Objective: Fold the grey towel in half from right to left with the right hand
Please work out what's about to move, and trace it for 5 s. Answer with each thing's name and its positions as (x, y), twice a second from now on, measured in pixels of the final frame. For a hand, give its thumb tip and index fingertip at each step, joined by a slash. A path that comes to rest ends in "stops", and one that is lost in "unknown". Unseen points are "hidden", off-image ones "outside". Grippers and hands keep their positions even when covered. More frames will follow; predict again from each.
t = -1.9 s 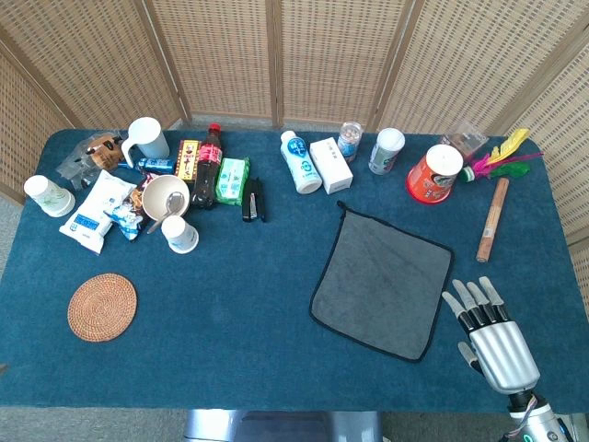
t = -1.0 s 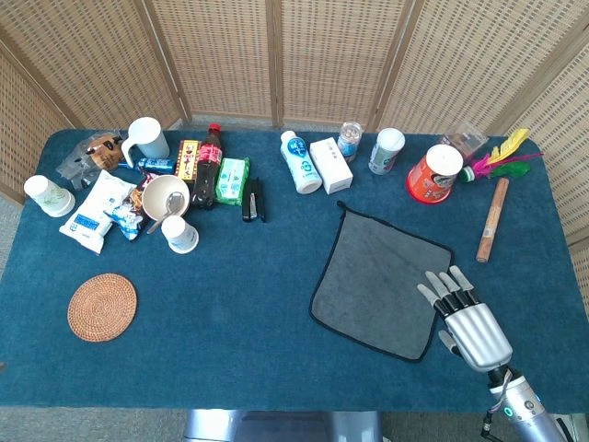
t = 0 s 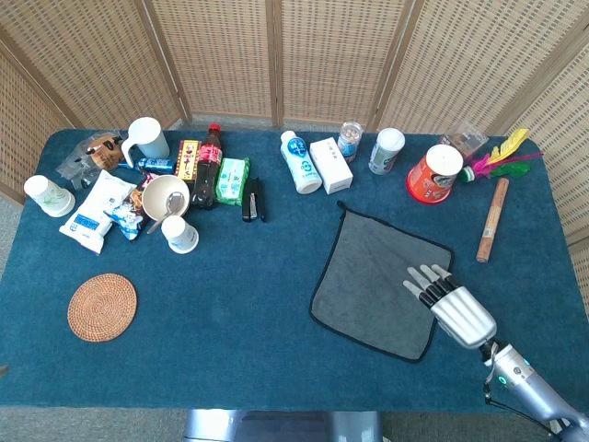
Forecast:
grey and blue towel: (382, 284) (382, 284) (382, 284) (382, 284) (382, 283) (381, 283) (380, 283) (380, 282) (378, 282) (375, 281) (371, 279)
right robot hand: (439, 320)/(405, 283) (434, 311)/(401, 277) (434, 307)/(402, 277) (431, 305)/(401, 278) (428, 302)/(403, 280) (424, 299)/(407, 282) (420, 296)/(410, 289) (418, 295)/(410, 292) (411, 296)/(404, 295) (397, 290)/(390, 288) (382, 278)/(376, 276)

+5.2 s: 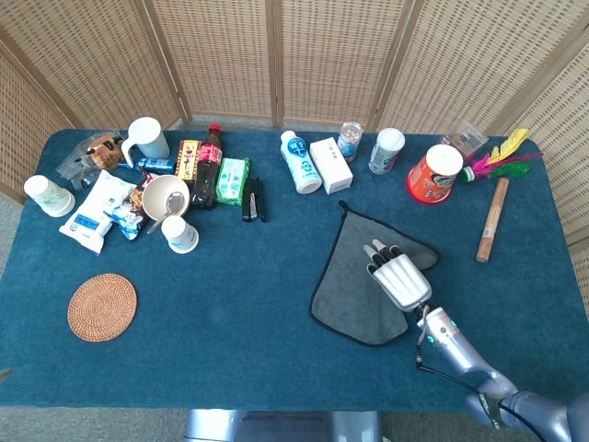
grey and blue towel: (369, 277) (363, 274) (359, 274) stops
right robot hand: (377, 274)/(371, 272) (363, 270)/(355, 267) (359, 265)/(353, 262) (352, 265)/(346, 262) (349, 264)/(341, 261) (351, 285)/(324, 238) (349, 285)/(320, 236) (367, 270)/(340, 223) (376, 260)/(359, 220) (378, 251)/(376, 222) (377, 243)/(384, 219)

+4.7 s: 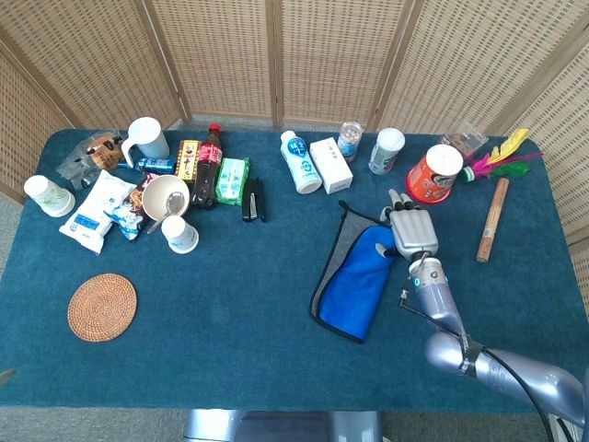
right robot hand: (377, 245)/(382, 218) (377, 242)/(385, 220) (378, 239)/(389, 221) (380, 236)/(391, 222) (380, 236)/(391, 222) (383, 233)/(387, 222) (381, 231)/(382, 220) (371, 227)/(372, 216) (366, 226)/(367, 215) (366, 233)/(363, 200) (371, 244)/(365, 188)

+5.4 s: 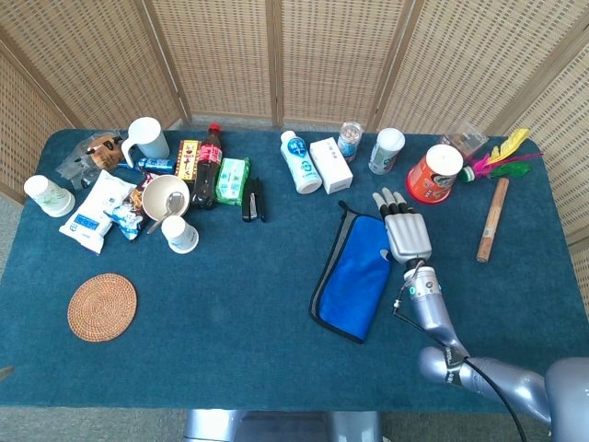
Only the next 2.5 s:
right robot hand: (382, 251)/(375, 194) (379, 253)/(372, 198) (381, 256)/(373, 200) (382, 270)/(369, 214) (399, 281)/(383, 225) (422, 286)/(409, 229)

